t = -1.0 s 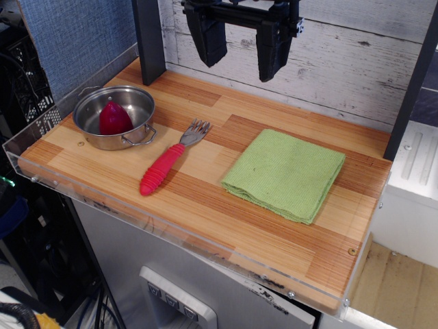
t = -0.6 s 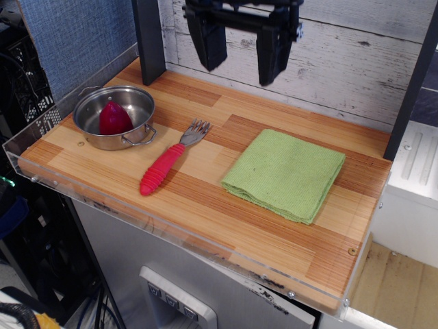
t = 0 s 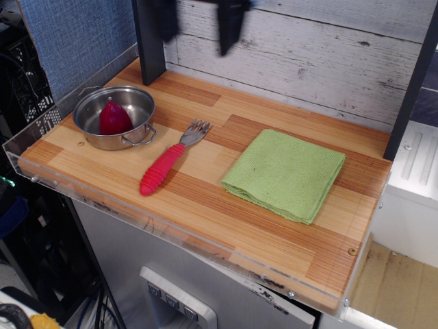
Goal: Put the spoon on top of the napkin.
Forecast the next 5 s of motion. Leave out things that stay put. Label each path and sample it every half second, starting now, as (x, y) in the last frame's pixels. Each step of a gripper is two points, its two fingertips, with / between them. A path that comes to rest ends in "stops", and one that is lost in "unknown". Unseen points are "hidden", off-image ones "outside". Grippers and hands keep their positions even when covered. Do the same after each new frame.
red-handled fork: (175, 155) (175, 155) (175, 155) (175, 155) (175, 155) (175, 155) (182, 128) (215, 81) (310, 117) (296, 148) (285, 159)
black robot gripper: (169, 40)/(224, 54) (104, 107)/(151, 127) (110, 151)/(155, 165) (117, 176)/(161, 188) (124, 186)/(164, 197) (135, 187)/(166, 195) (147, 164)/(173, 170) (177, 122)/(208, 128) (269, 157)/(301, 166) (258, 178)/(290, 189) (240, 162)/(283, 176)

